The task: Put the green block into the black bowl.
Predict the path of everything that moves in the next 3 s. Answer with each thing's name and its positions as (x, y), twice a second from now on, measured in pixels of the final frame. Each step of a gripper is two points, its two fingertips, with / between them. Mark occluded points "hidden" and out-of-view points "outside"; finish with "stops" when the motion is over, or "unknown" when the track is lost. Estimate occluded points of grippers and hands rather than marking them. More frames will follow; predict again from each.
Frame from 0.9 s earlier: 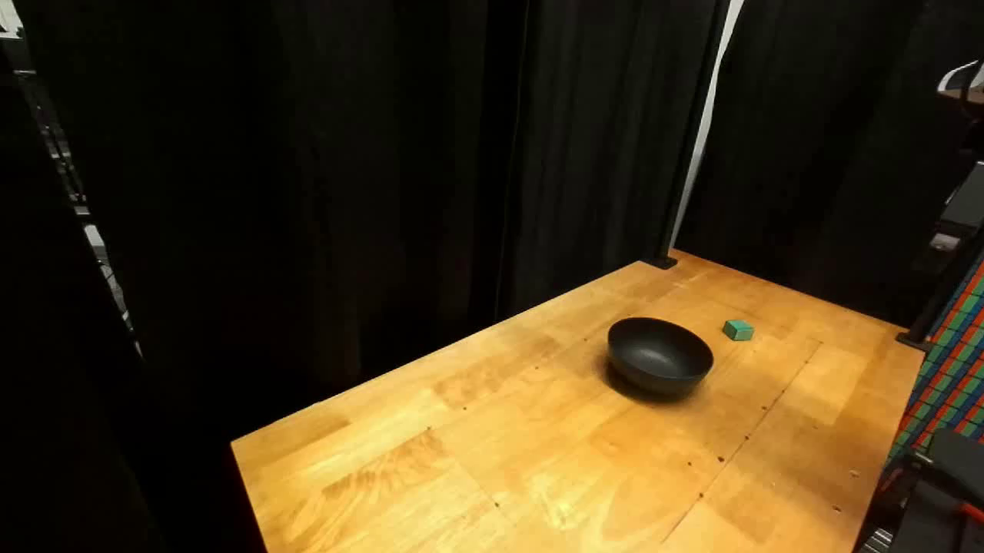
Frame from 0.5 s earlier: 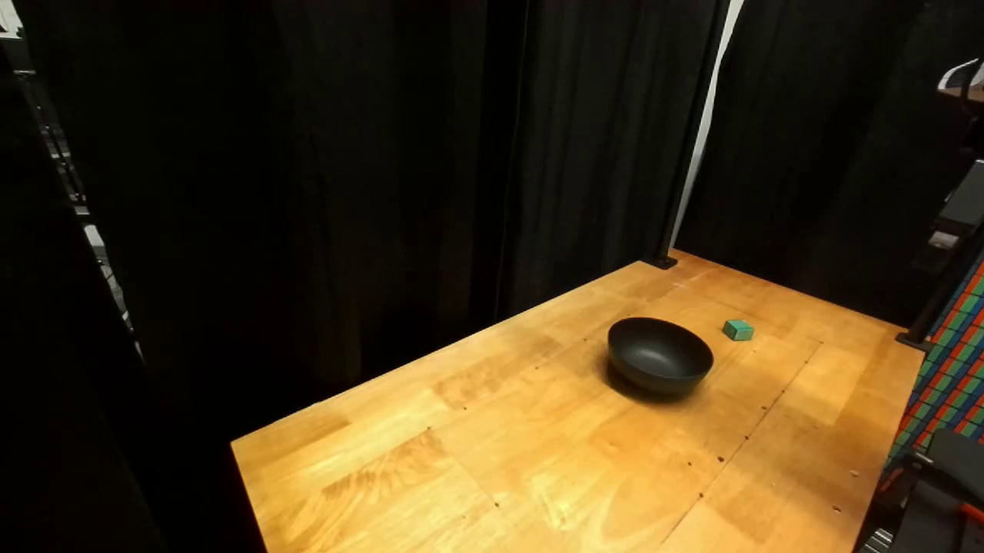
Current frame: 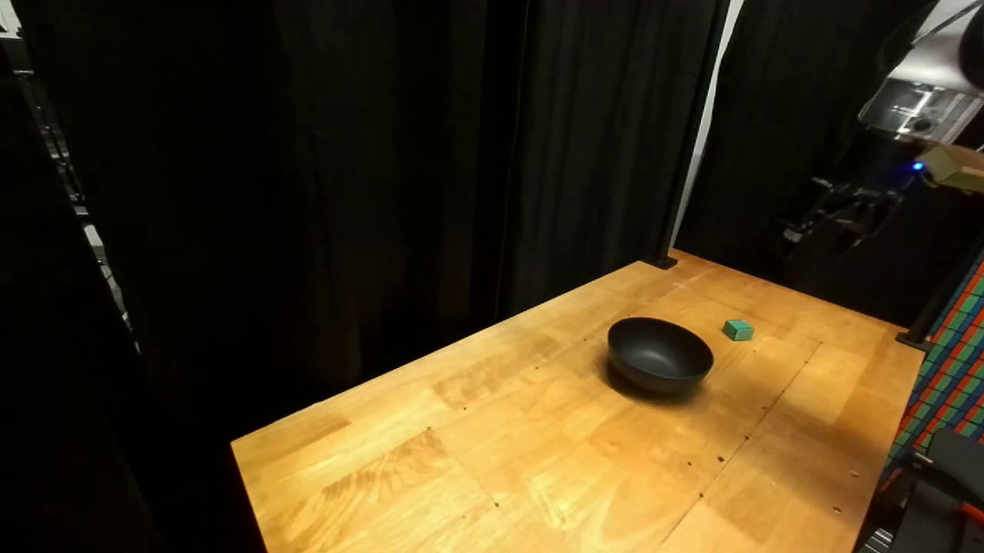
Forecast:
green block: (738, 330) (738, 330) (738, 330) (738, 330) (738, 330) (731, 322) (717, 306)
robot gripper: (781, 252)/(836, 261) (738, 282)/(794, 288) (705, 307)/(755, 312) (714, 317)/(759, 323) (722, 325)/(754, 332) (720, 321)/(745, 326) (705, 305)/(731, 312)

